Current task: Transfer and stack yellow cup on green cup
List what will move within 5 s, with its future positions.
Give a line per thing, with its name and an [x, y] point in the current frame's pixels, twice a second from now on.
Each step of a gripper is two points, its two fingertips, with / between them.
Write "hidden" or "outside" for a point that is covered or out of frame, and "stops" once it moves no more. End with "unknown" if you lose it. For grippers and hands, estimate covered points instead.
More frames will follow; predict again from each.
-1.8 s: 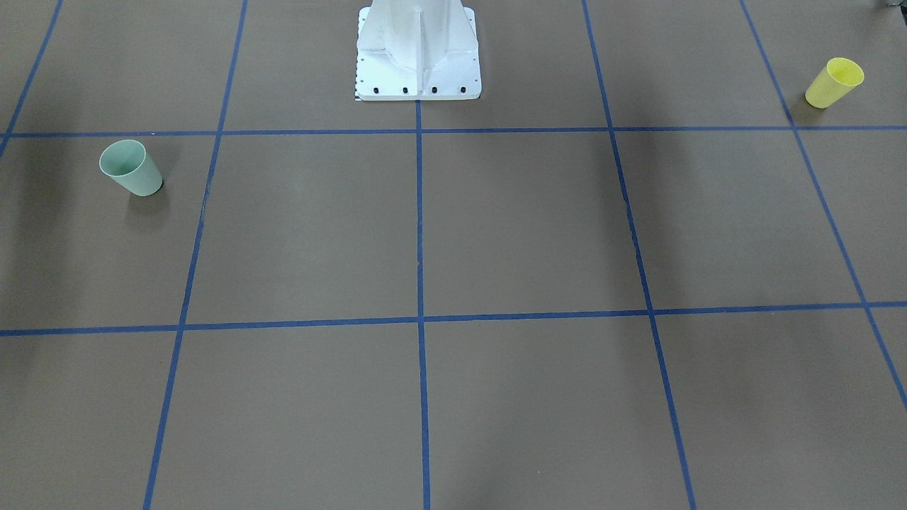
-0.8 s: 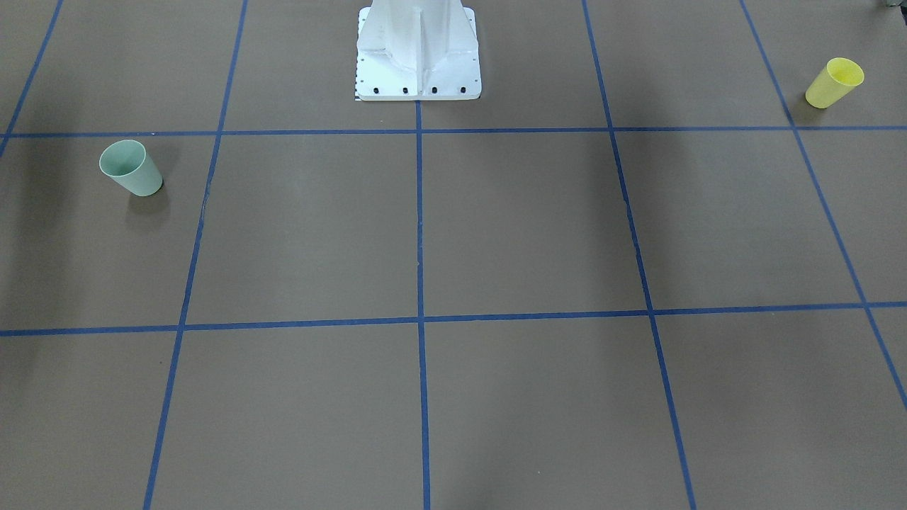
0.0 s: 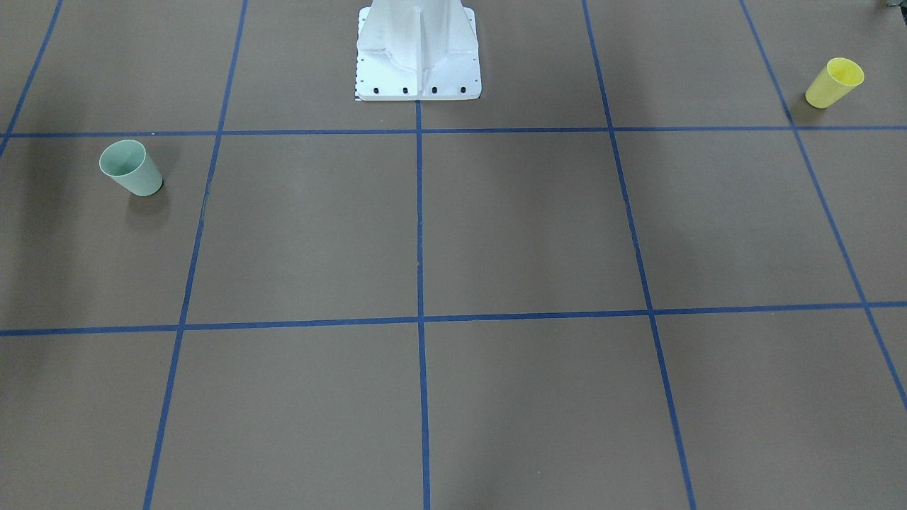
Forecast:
robot's left gripper: outside/[904, 54] [883, 30]/[842, 74] [825, 24]/[812, 72] [821, 37]/[829, 80] [818, 59]/[831, 97] [804, 75]/[818, 111] [812, 74]/[828, 109] [822, 72]/[840, 105] [828, 71]/[846, 104] [823, 75]/[839, 105] [831, 65]/[840, 92]

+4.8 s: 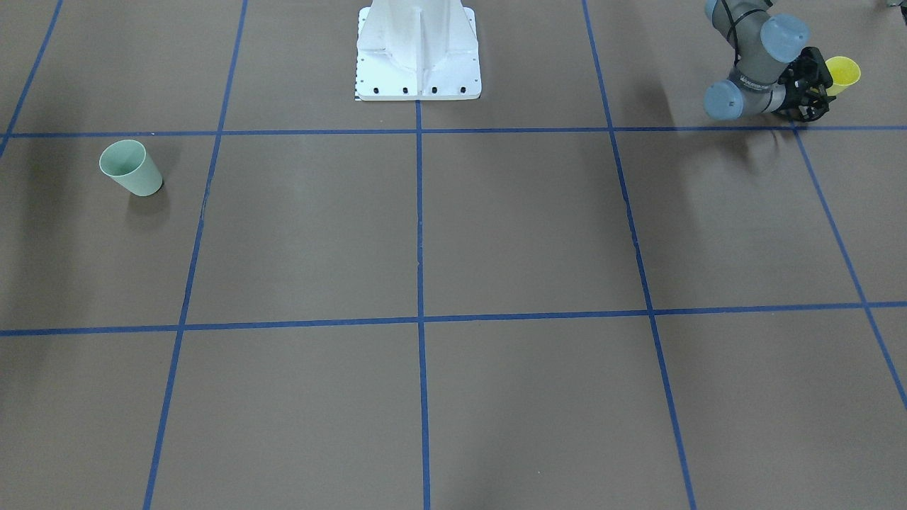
yellow cup: [830, 81] [863, 79] [889, 84] [849, 146] [801, 200] [722, 217] [646, 221] [579, 190] [513, 159] [473, 138] [454, 124]
robot's left gripper: [823, 78]/[834, 104] [843, 45]/[848, 76] [883, 80]/[879, 115] [873, 146]/[856, 183] [795, 194]/[763, 224] [718, 224]/[675, 233] [657, 230]/[617, 220] [580, 208]/[546, 186] [505, 174]/[477, 148] [468, 152]/[443, 126] [448, 144]/[424, 117]
robot's right gripper: outside outside outside outside outside [21, 232]/outside [133, 247]/[78, 251] [249, 237]/[194, 252] [351, 193]/[303, 222] [422, 159]/[378, 189] [451, 156]/[406, 181]

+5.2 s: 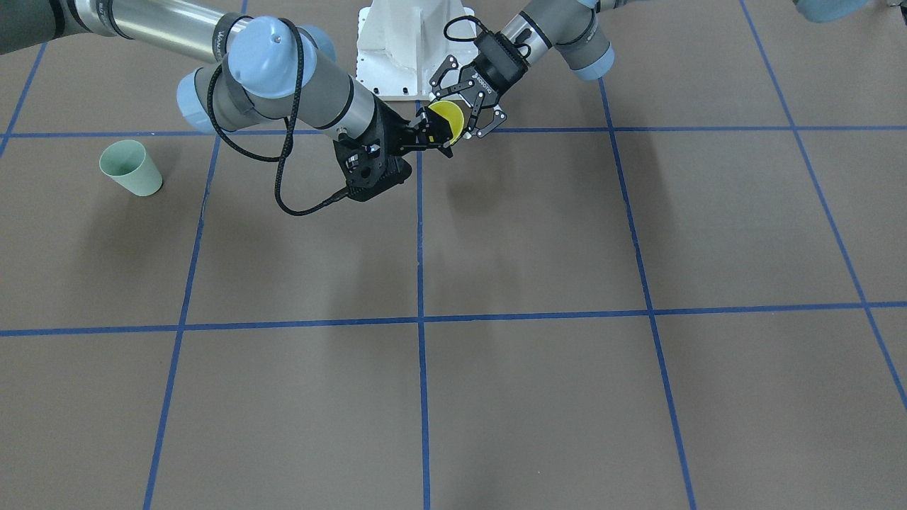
yellow cup: [448, 119] [456, 141] [464, 160] [465, 159] [465, 158] [462, 158] [459, 157] [456, 155] stops
robot's left gripper: [446, 142]/[423, 115] [458, 165]/[436, 138] [473, 183]/[451, 155] [475, 183]/[452, 155] [472, 181]/[450, 153] [472, 180]/[449, 152] [472, 180]/[449, 152] [469, 176]/[446, 148] stops
robot's right gripper: [458, 153]/[412, 177] [472, 149]/[425, 172] [468, 149]/[421, 171] [465, 152]/[423, 172] [465, 152]/[429, 169] stops

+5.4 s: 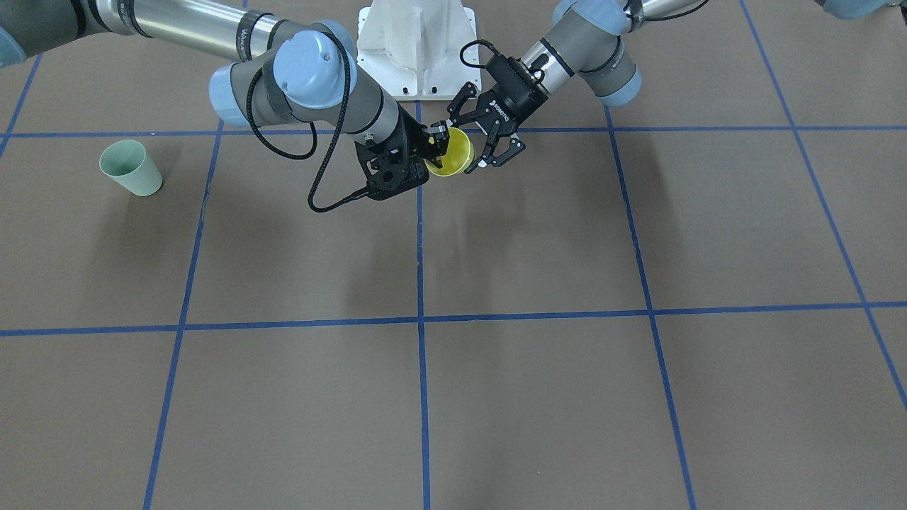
yellow cup: [451, 152] [451, 152] [450, 153] [424, 182] [370, 228] [273, 225] [181, 191] [145, 173] [128, 161] [112, 149] [112, 147]
robot's left gripper: [462, 171]/[440, 143] [462, 169]/[439, 141] [463, 170]/[438, 140] [473, 175]/[440, 138] [500, 177]/[464, 142] [616, 221]/[566, 195] [767, 245]/[706, 228] [902, 239]/[830, 224] outside/[844, 224] outside/[847, 227] outside/[851, 228]
robot's right gripper: [447, 164]/[434, 169] [444, 165]/[436, 168] [443, 164]/[440, 165] [424, 187]/[422, 188] [348, 245]/[346, 246] [244, 250]/[241, 251] [157, 202]/[154, 203] [102, 162]/[99, 163] [95, 152]/[92, 152] stops

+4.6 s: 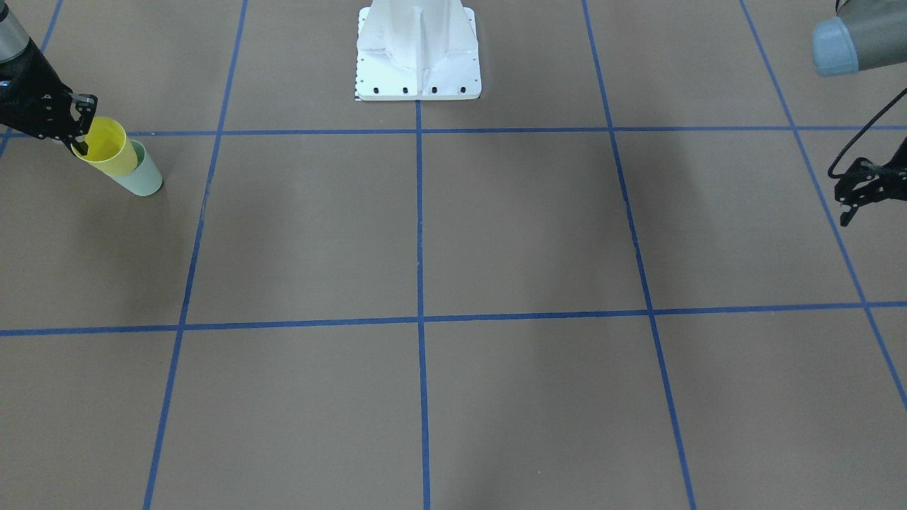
yellow cup: [108, 146] [113, 147] [118, 152] [122, 156] stops
robot's left gripper: outside/[848, 227] outside/[851, 228] outside/[858, 228] outside outside outside outside outside outside outside outside
robot's right gripper: [93, 153]/[91, 153] [99, 152]/[94, 152] [116, 147]/[79, 152] [100, 153]/[43, 161] [9, 184]/outside outside outside outside outside stops

